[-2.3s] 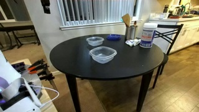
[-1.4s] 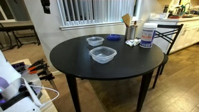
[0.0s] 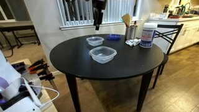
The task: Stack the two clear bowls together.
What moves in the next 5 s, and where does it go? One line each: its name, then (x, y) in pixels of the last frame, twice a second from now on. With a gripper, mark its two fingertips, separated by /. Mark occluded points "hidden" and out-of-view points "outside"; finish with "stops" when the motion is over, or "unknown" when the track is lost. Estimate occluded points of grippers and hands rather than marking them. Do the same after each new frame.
clear plastic bowl: (103, 55) (103, 55) (103, 55) (103, 54) (104, 54) (106, 53) (105, 49) (103, 40) (101, 32) (99, 28) (97, 29)
gripper: (97, 30)/(95, 26) (104, 40)/(102, 37) (108, 49)/(110, 45) (109, 50)/(114, 47) (109, 51)/(113, 49) (111, 50)/(112, 50) (113, 41)/(114, 41) (107, 28)/(107, 28) (97, 24)/(97, 25) (94, 22)/(93, 22) (91, 23)/(90, 23)

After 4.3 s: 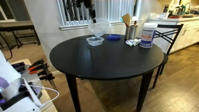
clear plastic bowl: (99, 27) (97, 28) (95, 29) (93, 33) (91, 35) (92, 37) stops
gripper: (95, 23)/(95, 23) (92, 22)/(91, 22) (91, 26)/(91, 25) (90, 29)/(89, 29) (89, 30)/(89, 30) (89, 30)/(89, 30) (89, 28)/(87, 29) (82, 24)/(79, 25) (82, 19)/(80, 21) (87, 23)/(84, 24) (87, 30)/(84, 31)

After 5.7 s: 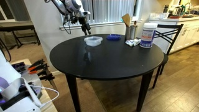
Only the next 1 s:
gripper: (90, 34)/(87, 35) (90, 32)/(87, 34) (88, 26)/(85, 28)

